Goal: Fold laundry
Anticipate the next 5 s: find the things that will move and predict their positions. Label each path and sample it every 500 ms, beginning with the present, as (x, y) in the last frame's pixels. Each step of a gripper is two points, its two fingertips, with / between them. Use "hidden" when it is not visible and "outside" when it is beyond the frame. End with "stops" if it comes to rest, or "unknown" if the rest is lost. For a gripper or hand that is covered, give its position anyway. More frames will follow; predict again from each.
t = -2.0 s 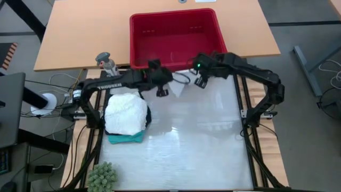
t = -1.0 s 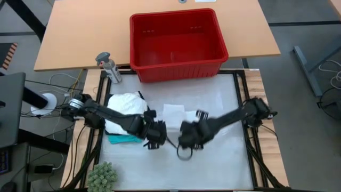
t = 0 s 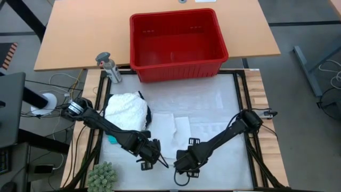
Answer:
white cloth with label: (170, 139) (170, 139) (170, 139) (170, 139) (171, 138) (174, 137) (176, 137) (175, 136) (175, 135) (177, 135) (179, 132)
robot's left gripper: (152, 151)/(153, 155) (157, 145)/(160, 152) (164, 140)/(166, 147) (166, 138)/(169, 145) (165, 135)/(168, 141) (167, 128)/(170, 134) (168, 125)/(172, 130) (170, 128)/(173, 132) (171, 131)/(174, 135) (172, 130)/(176, 134) (173, 126)/(177, 129)
robot's right gripper: (191, 161)/(192, 152) (185, 132)/(187, 123) (190, 120)/(195, 113) (186, 120)/(191, 114) (190, 118)/(191, 117) (198, 119)/(198, 119) (202, 122)/(202, 122) (195, 121)/(195, 121) (189, 116)/(190, 115) (193, 118)/(193, 117) (197, 120)/(197, 120)

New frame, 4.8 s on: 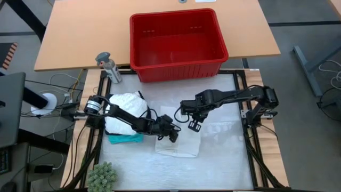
robot's left gripper: (172, 127)/(176, 130) (173, 127)/(177, 130) (177, 128)/(181, 131) (180, 135)/(184, 139) (156, 134)/(159, 139) (163, 141)/(165, 145) (173, 146)/(173, 146) (178, 138)/(178, 138) (162, 135)/(162, 135) (160, 136)/(160, 136) (154, 139)/(154, 139)
robot's right gripper: (197, 119)/(198, 119) (189, 115)/(189, 115) (182, 114)/(183, 114) (179, 113)/(180, 112) (180, 114)/(180, 114) (182, 115)/(182, 114) (184, 113)/(185, 113) (183, 113)/(183, 112) (173, 116)/(173, 116) (165, 131)/(165, 131) (160, 135)/(160, 134)

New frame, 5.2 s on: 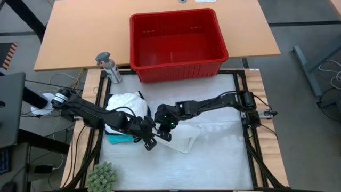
robot's left gripper: (154, 136)/(154, 136) (155, 134)/(155, 134) (157, 136)/(157, 136) (158, 135)/(158, 135) (159, 134)/(159, 134) (162, 130)/(162, 130) (155, 150)/(155, 150) (163, 152)/(163, 152) (165, 150)/(165, 150) (167, 147)/(167, 147) (167, 147)/(167, 147)
robot's right gripper: (157, 133)/(157, 132) (162, 134)/(163, 128) (195, 143)/(193, 135) (195, 142)/(195, 135) (195, 140)/(195, 140) (190, 148)/(190, 148) (186, 149)/(186, 148) stops

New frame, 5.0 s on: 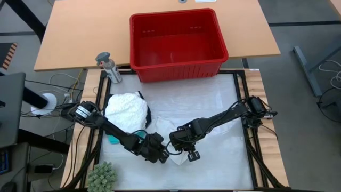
robot's left gripper: (167, 147)/(167, 147) (167, 147)/(167, 147) (168, 144)/(168, 144) (170, 142)/(170, 142) (170, 140)/(170, 140) (169, 143)/(169, 143) (165, 148)/(165, 148) (165, 150)/(165, 150) (168, 150)/(168, 150) stops
robot's right gripper: (184, 150)/(184, 149) (185, 148)/(185, 148) (184, 148)/(184, 148) (179, 158)/(179, 158) (178, 160)/(175, 156) (183, 149)/(180, 142) (175, 133)/(172, 128) (168, 128)/(165, 123) (167, 128)/(164, 124) (167, 129)/(165, 126) (166, 126)/(165, 124)

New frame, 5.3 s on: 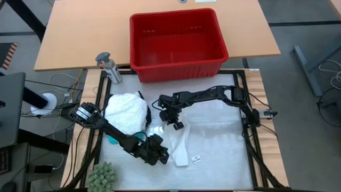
robot's right gripper: (168, 125)/(167, 124) (168, 126)/(166, 123) (168, 123)/(166, 120) (167, 119)/(167, 119) (167, 122)/(166, 120) (165, 124)/(162, 118) (166, 125)/(162, 120) (168, 124)/(165, 120) (167, 122)/(166, 121) (166, 120)/(166, 120) (169, 114)/(169, 113)

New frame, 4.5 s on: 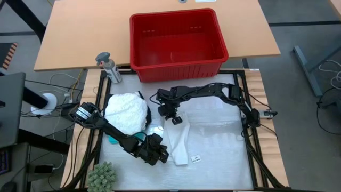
white cloth with label: (175, 138) (175, 134) (173, 129) (172, 125) (172, 123) (171, 123) (170, 122) (169, 123) (169, 125) (170, 127) (172, 129)
robot's left gripper: (167, 147)/(167, 147) (168, 146)/(168, 146) (168, 146)/(168, 146) (168, 146)/(168, 146) (166, 143)/(166, 143) (169, 146)/(169, 146) (170, 147)/(170, 147) (172, 147)/(172, 147) (173, 147)/(173, 147) (174, 146)/(174, 146) (187, 147)/(187, 147)
robot's right gripper: (166, 120)/(166, 120) (169, 114)/(169, 113) (167, 105)/(167, 105) (168, 101)/(168, 101) (168, 102)/(168, 102) (168, 102)/(168, 102) (162, 98)/(162, 98) (160, 102)/(159, 101) (155, 105)/(154, 103) (168, 105)/(165, 100) (194, 113)/(191, 112)

